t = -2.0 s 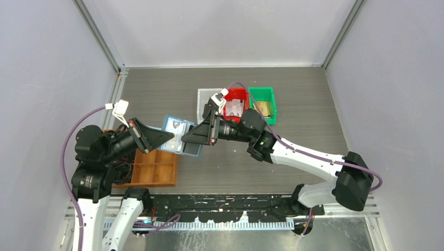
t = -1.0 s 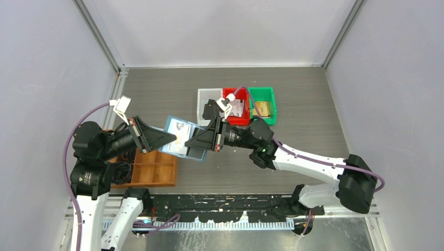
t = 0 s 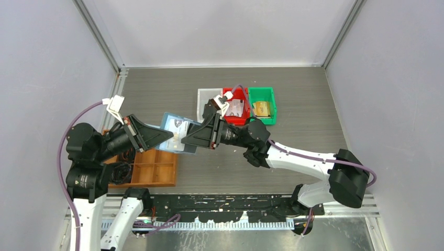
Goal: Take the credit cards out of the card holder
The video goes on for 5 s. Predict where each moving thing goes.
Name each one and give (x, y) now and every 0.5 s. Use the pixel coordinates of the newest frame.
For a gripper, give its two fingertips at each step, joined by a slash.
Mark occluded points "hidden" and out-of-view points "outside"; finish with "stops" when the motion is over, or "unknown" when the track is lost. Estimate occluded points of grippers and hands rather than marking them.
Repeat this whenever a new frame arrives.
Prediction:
blue card holder: (178, 134) (178, 134) (178, 136) (179, 144) (180, 153) (182, 155) (183, 156) (181, 160) (180, 162) (178, 158) (177, 153)
white credit card: (178, 134) (192, 136) (217, 119) (235, 103) (236, 106) stops
black credit card: (191, 139) (190, 138) (189, 139) (188, 147) (189, 156) (190, 159) (190, 161) (188, 167) (186, 170) (182, 167) (178, 163)
robot's left gripper: (172, 132)/(173, 132) (172, 132)/(172, 132) (171, 132)/(172, 133) (169, 142)/(169, 143) (170, 154)/(170, 156) (170, 154)/(171, 156) (173, 153)/(173, 155) (173, 160)/(174, 161) (173, 161)/(173, 163) (171, 149)/(177, 165) (176, 154)/(176, 155)
robot's right gripper: (182, 139)/(180, 139) (187, 140)/(187, 140) (222, 128)/(222, 127) (240, 107)/(240, 107) (232, 105)/(232, 105) (231, 107)/(239, 107) (212, 110)/(223, 100) (186, 163)/(188, 147) (181, 165)/(181, 162) (181, 151)/(181, 150) (182, 143)/(182, 142)

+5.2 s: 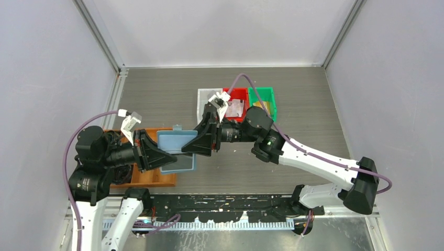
blue card holder: (176, 151) (176, 157) (176, 158) (176, 159) (176, 152) (176, 146) (178, 140) (180, 131) (178, 134) (180, 139) (180, 139)
black credit card: (177, 162) (175, 168) (174, 169) (174, 170) (171, 162) (169, 154) (169, 148) (169, 137) (167, 138) (169, 141) (170, 140)
robot's left gripper: (176, 155)/(176, 156) (174, 161)/(175, 163) (174, 163)/(174, 165) (174, 163)/(174, 166) (176, 157)/(177, 164) (175, 153)/(176, 158) (175, 149)/(176, 153) (174, 145)/(174, 146) (170, 155)/(171, 157) (171, 147)/(174, 155) (171, 143)/(172, 145)
robot's right gripper: (181, 149)/(181, 141) (182, 151)/(183, 144) (181, 157)/(181, 146) (178, 156)/(178, 155) (179, 147)/(179, 146) (182, 143)/(182, 142) (188, 132)/(188, 131) (187, 135)/(189, 129) (184, 136)/(185, 135) (185, 140)/(185, 139) (185, 135)/(186, 134)

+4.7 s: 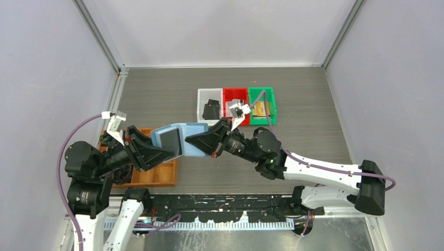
black credit card: (170, 142) (171, 139) (171, 139) (171, 136) (169, 133) (170, 136) (173, 133) (177, 132) (179, 133) (182, 134) (185, 134)
robot's left gripper: (172, 145)/(174, 150) (171, 141)/(172, 145) (172, 139)/(173, 141) (171, 135)/(172, 136) (167, 134)/(169, 135) (171, 136)/(172, 137) (175, 135)/(175, 135) stops
robot's right gripper: (186, 137)/(186, 136) (187, 136)/(187, 135) (187, 136)/(187, 135) (210, 121)/(214, 117) (192, 123)/(196, 120) (177, 142)/(181, 141) (179, 142)/(179, 142) (176, 141)/(176, 141) (181, 142)/(180, 141) (182, 138)/(182, 138) (189, 140)/(189, 140)

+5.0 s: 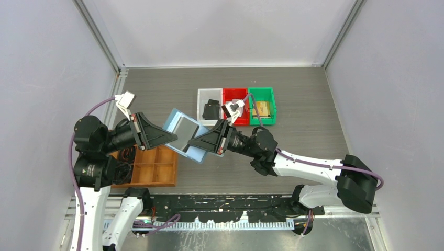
blue card holder: (186, 136) (186, 135) (187, 136) (189, 137) (185, 134) (185, 130) (182, 133) (181, 144) (182, 145) (182, 147) (186, 147)
black credit card: (185, 135) (185, 134) (186, 135) (191, 139) (191, 137) (200, 135) (230, 102) (217, 100) (215, 106) (212, 111) (210, 112)
robot's left gripper: (177, 134)/(177, 135) (177, 135)/(177, 135) (176, 135)/(176, 135) (177, 136)/(177, 136) (176, 134)/(176, 134) (173, 129)/(173, 129) (171, 135)/(172, 136) (170, 145)/(171, 146) (170, 147)/(171, 148) (170, 148)/(171, 149) (174, 147)/(175, 148)
robot's right gripper: (189, 140)/(189, 140) (191, 138)/(190, 137) (192, 137)/(192, 137) (197, 140)/(197, 140) (190, 136)/(190, 136) (202, 139)/(202, 139) (229, 101)/(230, 101) (215, 102)/(215, 102) (209, 106)/(209, 106) (209, 101)/(218, 101) (211, 98)/(220, 97)

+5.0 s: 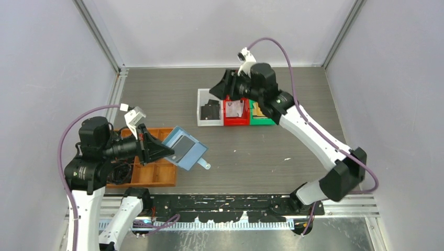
blue card holder: (185, 148) (196, 144) (206, 148) (206, 146) (201, 150) hidden (194, 153) stops
orange compartment tray: (139, 157) (139, 157) (139, 157) (139, 157) (139, 157) (139, 157) (139, 157) (139, 157) (138, 156) (137, 152) (137, 148)
robot's left gripper: (173, 148)/(174, 149) (186, 141)/(186, 142) (200, 145)/(201, 146) (205, 142)/(206, 144) (195, 144)/(196, 145) (194, 159)/(194, 165) (182, 121)/(193, 136) (162, 132)/(179, 138) (155, 129)/(173, 132) (153, 124)/(171, 125) (150, 120)/(168, 121)
robot's right gripper: (210, 92)/(220, 91) (215, 126)/(223, 124) (218, 135)/(224, 131) (249, 122)/(260, 122) (251, 124)/(263, 126) (248, 121)/(261, 124) (267, 112)/(285, 120) (300, 116)/(317, 128) (302, 120)/(319, 132) (290, 122)/(308, 129) (291, 118)/(309, 126)

